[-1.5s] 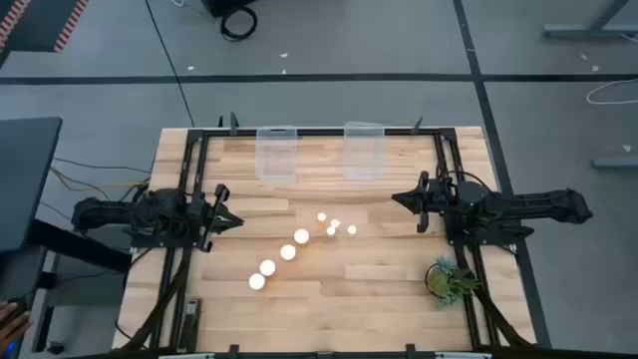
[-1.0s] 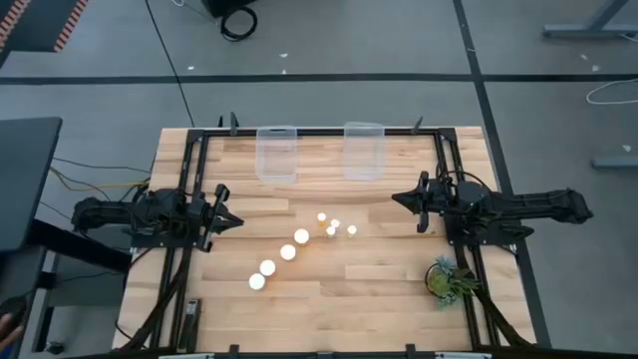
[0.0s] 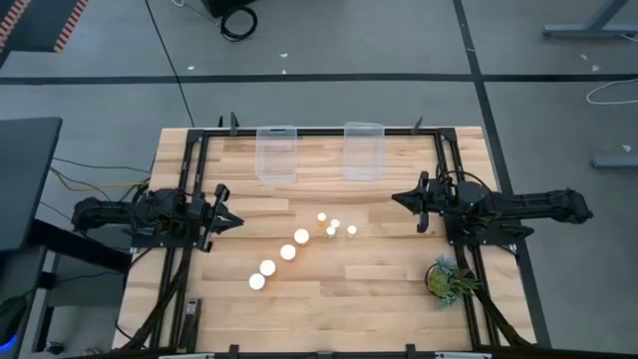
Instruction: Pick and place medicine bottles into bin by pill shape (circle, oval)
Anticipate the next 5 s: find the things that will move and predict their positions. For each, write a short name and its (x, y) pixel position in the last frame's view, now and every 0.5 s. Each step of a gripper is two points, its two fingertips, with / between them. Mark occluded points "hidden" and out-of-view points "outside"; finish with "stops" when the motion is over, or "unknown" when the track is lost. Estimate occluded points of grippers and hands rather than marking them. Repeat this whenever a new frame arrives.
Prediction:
robot's right gripper: (391, 196)/(391, 196) (391, 196)/(391, 196) (391, 196)/(391, 196) (391, 196)/(391, 196) (391, 196)/(391, 196) (391, 196)/(391, 196) (392, 195)/(392, 195) (393, 192)/(393, 192) (394, 185)/(394, 185) (393, 158)/(393, 158) (371, 172)/(371, 172)

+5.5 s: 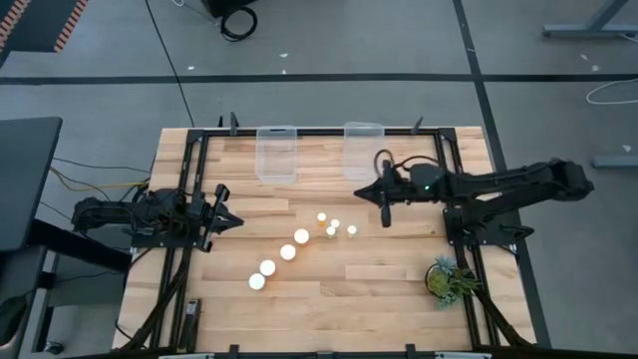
robot's right gripper: (354, 194)/(354, 194) (336, 214)/(337, 207) (331, 226)/(332, 215) (336, 228)/(338, 217) (341, 227)/(343, 217) (346, 228)/(349, 218) (346, 231)/(349, 222) stops

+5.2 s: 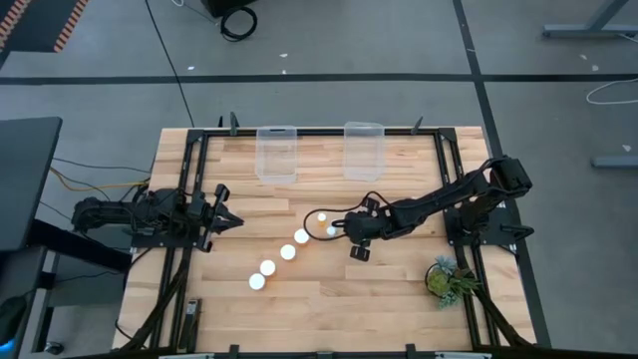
robot's right gripper: (349, 234)/(352, 226) (343, 219)/(345, 210) (345, 203)/(347, 194) (347, 197)/(349, 188) (351, 171)/(354, 163) (358, 146)/(363, 140) (355, 133)/(361, 127) (350, 135)/(355, 131) stops

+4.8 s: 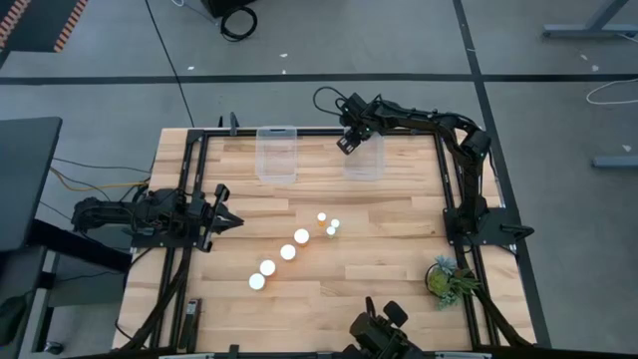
robot's right gripper: (350, 140)/(356, 136) (349, 140)/(356, 135) (349, 140)/(357, 133) (346, 142)/(353, 135) (334, 158)/(340, 150) (323, 185)/(327, 174) (318, 208)/(320, 196) (317, 219)/(318, 205) (316, 227)/(317, 211) stops

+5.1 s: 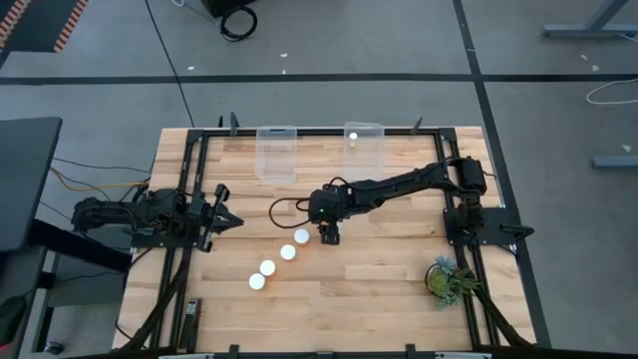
robot's right gripper: (318, 228)/(319, 213) (319, 220)/(320, 211) (317, 213)/(318, 205) (319, 194)/(320, 186) (327, 169)/(330, 160) (346, 142)/(351, 135) (365, 146)/(371, 140) (366, 159)/(371, 154) (364, 163)/(369, 158) stops

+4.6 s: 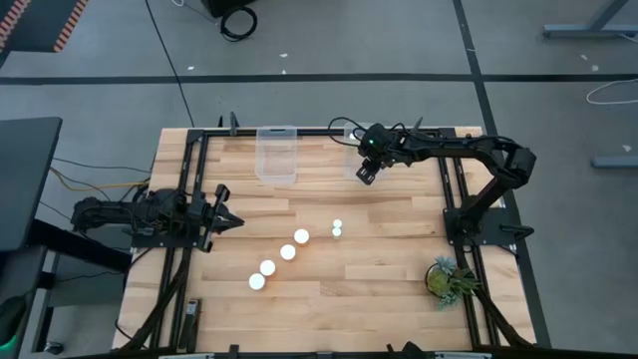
robot's right gripper: (363, 166)/(368, 161) (364, 167)/(369, 161) (363, 167)/(368, 160) (357, 166)/(362, 158) (350, 169)/(355, 161) (342, 172)/(346, 163) (335, 189)/(338, 180) (334, 217)/(333, 207) (341, 229)/(339, 217) stops

